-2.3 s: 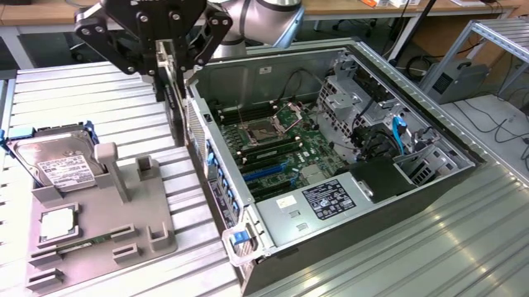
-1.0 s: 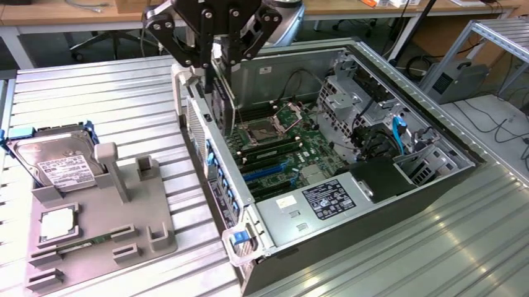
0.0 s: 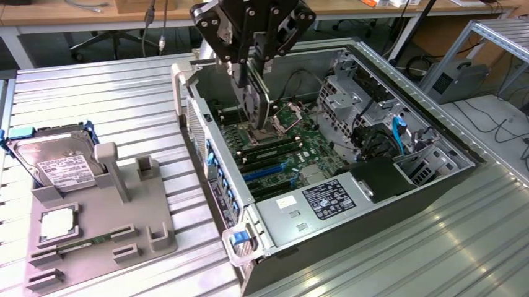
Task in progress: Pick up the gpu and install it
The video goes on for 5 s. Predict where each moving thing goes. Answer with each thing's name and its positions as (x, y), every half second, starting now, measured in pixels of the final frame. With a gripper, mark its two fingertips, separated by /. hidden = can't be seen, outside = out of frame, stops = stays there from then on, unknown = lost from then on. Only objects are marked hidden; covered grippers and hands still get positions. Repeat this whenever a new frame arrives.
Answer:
graphics card with black fan and metal bracket: (251, 85) (265, 82) (278, 80) (288, 78) (304, 76) (317, 73) (329, 71) (339, 69) (347, 67) (355, 66) (362, 65)
gripper: (258, 80)/(245, 82) (271, 78)/(260, 79) (282, 76)/(271, 78) (292, 74)/(281, 76) (309, 72)/(298, 73) (324, 69)/(314, 71) (337, 67)/(328, 69) (348, 66)/(338, 67) (358, 64)/(349, 66) (368, 62)/(360, 64) (374, 62)/(366, 63)

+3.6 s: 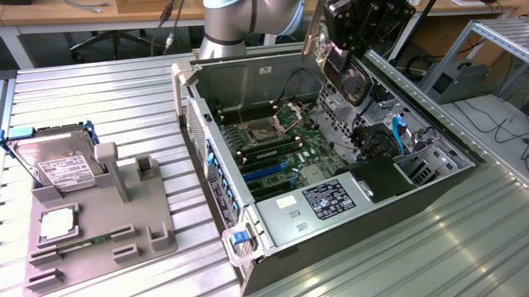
graphics card with black fan and metal bracket: (341, 68) (349, 67) (356, 66) (363, 65) (371, 63) (375, 63) stops
gripper: (350, 65)/(341, 67) (361, 64)/(352, 65) (370, 62)/(361, 64) (375, 61)/(367, 63) (383, 60)/(375, 61) (388, 60)/(380, 61) stops

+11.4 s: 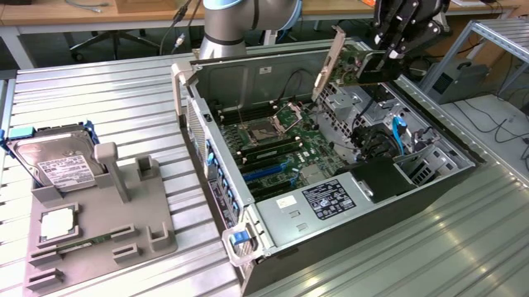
graphics card with black fan and metal bracket: (362, 67) (363, 69) (364, 70) (365, 71) (364, 70) (363, 69) (362, 68) (359, 70) (357, 72) (354, 74) (350, 76)
gripper: (376, 60)/(382, 66) (375, 60)/(382, 66) (375, 60)/(383, 67) (375, 61)/(383, 67) (375, 60)/(383, 67) (375, 60)/(382, 66) (375, 60)/(382, 66) (374, 60)/(380, 67) (370, 62)/(376, 68) (366, 65)/(372, 71) (362, 68)/(369, 75)

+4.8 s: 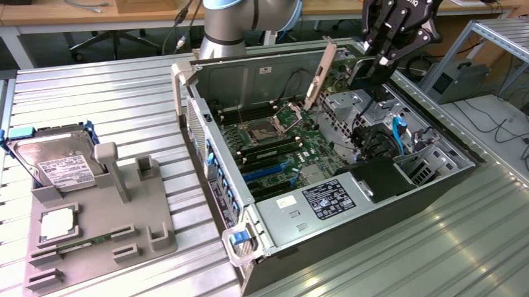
graphics card with black fan and metal bracket: (352, 75) (348, 79) (344, 83) (341, 87) (341, 87) (337, 89) (334, 92) (330, 95) (327, 98) (323, 102) (319, 106)
gripper: (364, 67)/(370, 73) (360, 70)/(367, 77) (356, 76)/(362, 82) (354, 79)/(360, 86) (354, 79)/(360, 86) (351, 79)/(357, 86) (349, 81)/(355, 88) (343, 87)/(349, 94) (341, 91)/(346, 97) (338, 93)/(344, 100) (335, 98)/(340, 104)

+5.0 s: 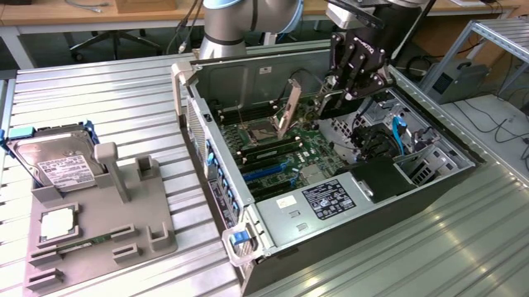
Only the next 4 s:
graphics card with black fan and metal bracket: (319, 106) (315, 110) (311, 113) (307, 116) (303, 119) (300, 121) (298, 122) stops
gripper: (335, 98)/(340, 104) (330, 102)/(335, 108) (328, 103)/(333, 110) (323, 106)/(328, 113) (318, 109)/(323, 116) (315, 112)/(320, 118) stops

